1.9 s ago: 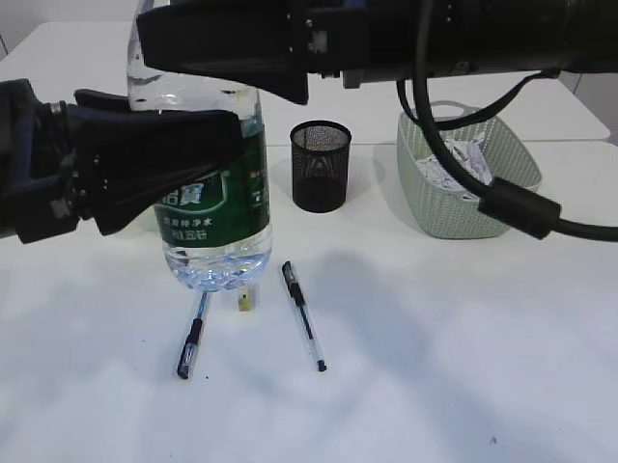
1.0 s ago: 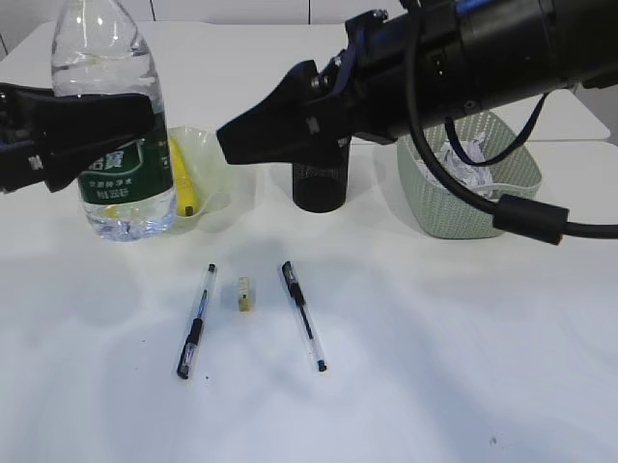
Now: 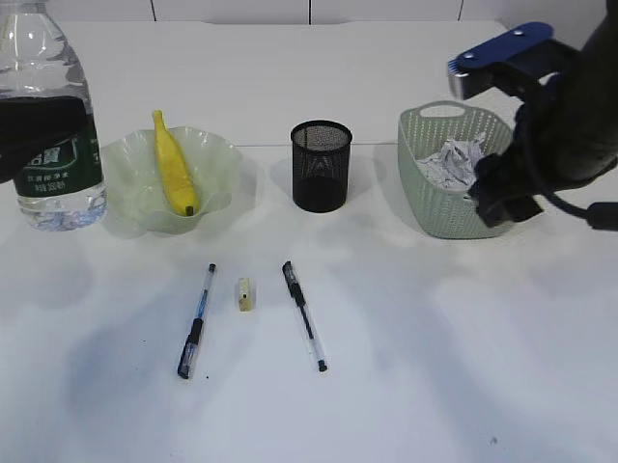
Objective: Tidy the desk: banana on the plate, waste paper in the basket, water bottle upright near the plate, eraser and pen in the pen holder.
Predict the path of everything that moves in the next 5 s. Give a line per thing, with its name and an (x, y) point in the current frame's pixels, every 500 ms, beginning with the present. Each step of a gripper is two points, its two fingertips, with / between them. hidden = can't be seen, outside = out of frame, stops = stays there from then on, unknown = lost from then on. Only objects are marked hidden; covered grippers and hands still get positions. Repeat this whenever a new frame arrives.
clear water bottle with green label: (45, 118) (41, 111) (66, 117) (88, 172) (108, 190) (129, 206) (149, 222) (154, 221) (148, 226) (133, 239) (128, 246)
robot's left gripper: (51, 104)/(74, 108) (42, 96)/(67, 100) (61, 96)/(87, 107) (92, 165)/(115, 174) (106, 206)/(128, 216) (114, 231)/(135, 242) (153, 218)/(174, 228) (160, 221)/(180, 231) (161, 224)/(182, 236) (141, 249)/(165, 263) (139, 260)/(166, 276)
robot's right gripper: (491, 217)/(538, 191) (577, 194)/outside stops

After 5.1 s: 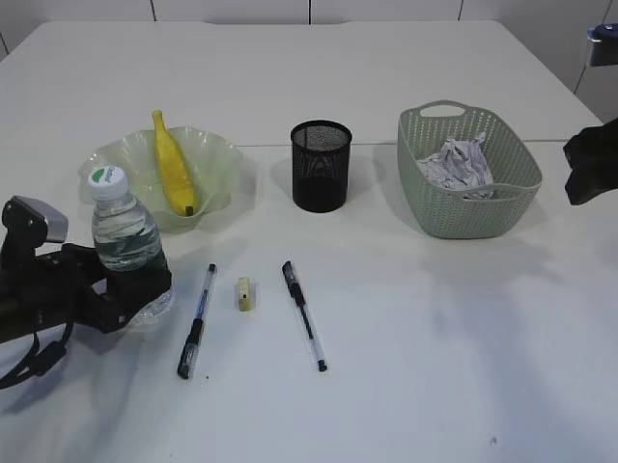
robot's left gripper: (137, 261)/(166, 279) (128, 233)/(162, 255) (117, 196)/(153, 220) (89, 150)/(132, 171) (29, 88)/(80, 99) outside/(1, 72) outside outside outside outside outside
robot's right gripper: (578, 198)/outside (578, 198)/outside (578, 198)/outside (578, 198)/outside (579, 199)/outside (579, 200)/outside (579, 201)/outside (579, 202)/outside (583, 211)/outside (539, 205)/(591, 207) (403, 138)/(453, 135)

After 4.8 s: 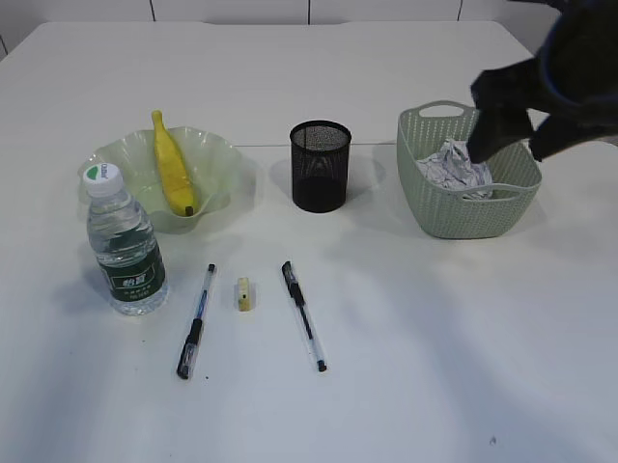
small yellow eraser: (244, 294) (244, 294) (244, 294) (244, 294) (244, 294) (244, 294) (244, 294) (244, 294) (245, 285) (246, 271) (252, 250)
robot's right gripper: (478, 157)/(530, 155) (330, 142)/(376, 138) (237, 154)/(282, 154) (195, 233)/(240, 228) (201, 265)/(245, 260) (216, 267)/(258, 260) (214, 285)/(255, 279) (221, 291)/(258, 286) (233, 290)/(247, 288) (236, 289)/(243, 288) (245, 246)/(252, 246)

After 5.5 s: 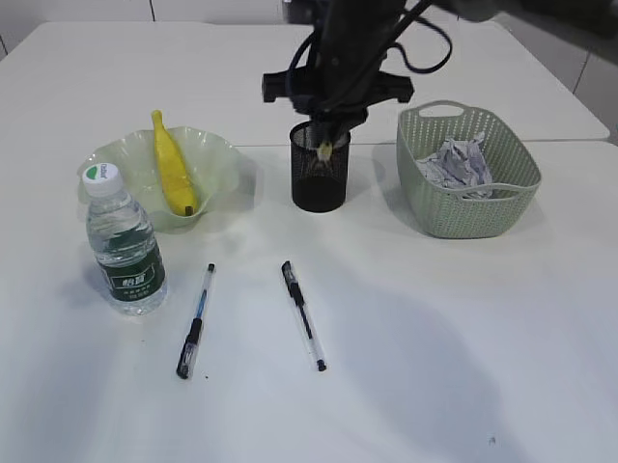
small yellow eraser: (325, 148) (357, 106) (349, 105) (326, 124) (322, 142) (324, 167) (325, 192) (325, 192) hidden hidden hidden
robot's right gripper: (317, 143)/(323, 143) (362, 98)/(369, 97) (344, 80)/(349, 80) (319, 121)/(324, 122) (315, 116)/(324, 116) (310, 115)/(328, 116) (313, 116)/(333, 117) (318, 58)/(340, 60) (289, 172)/(313, 168) (298, 259)/(322, 252) (290, 293)/(314, 286)

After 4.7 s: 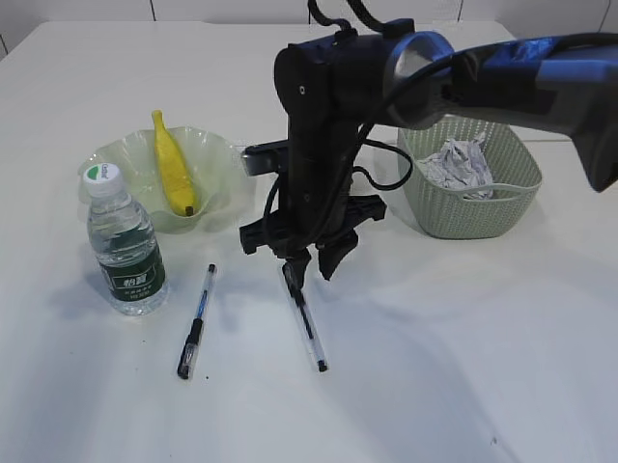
black pen with clear barrel: (304, 315) (304, 315) (304, 315) (304, 315) (304, 315) (303, 315) (302, 315) (301, 315) (326, 317) (396, 297) (427, 243)
robot's right gripper: (295, 278)/(319, 271) (289, 291)/(313, 285) (287, 291)/(311, 285) (280, 304)/(304, 298) (281, 310)/(304, 303) (282, 315)/(305, 308) (291, 312)/(297, 310) (292, 312)/(296, 310) (305, 301)/(309, 300) (388, 333)/(392, 331) (428, 244)/(431, 243)

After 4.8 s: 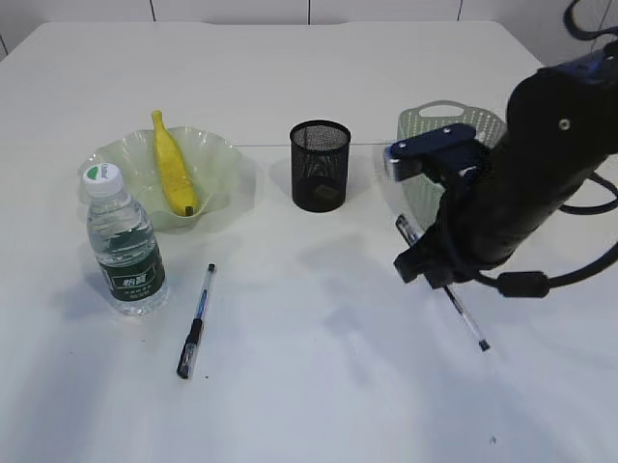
black pen with clear barrel: (442, 282) (404, 185) (369, 105) (340, 77) (323, 65) (321, 79) (320, 102) (321, 109) (321, 109) (311, 139) (309, 149)
robot's right gripper: (433, 287)/(436, 285) (399, 198)/(402, 197) (366, 99)/(369, 98) (334, 63)/(337, 62) (325, 66)/(328, 66) (324, 78)/(327, 78) (322, 102)/(324, 102) (323, 107)/(326, 106) (321, 107)/(327, 106) (318, 108)/(330, 105) (322, 103)/(336, 101)

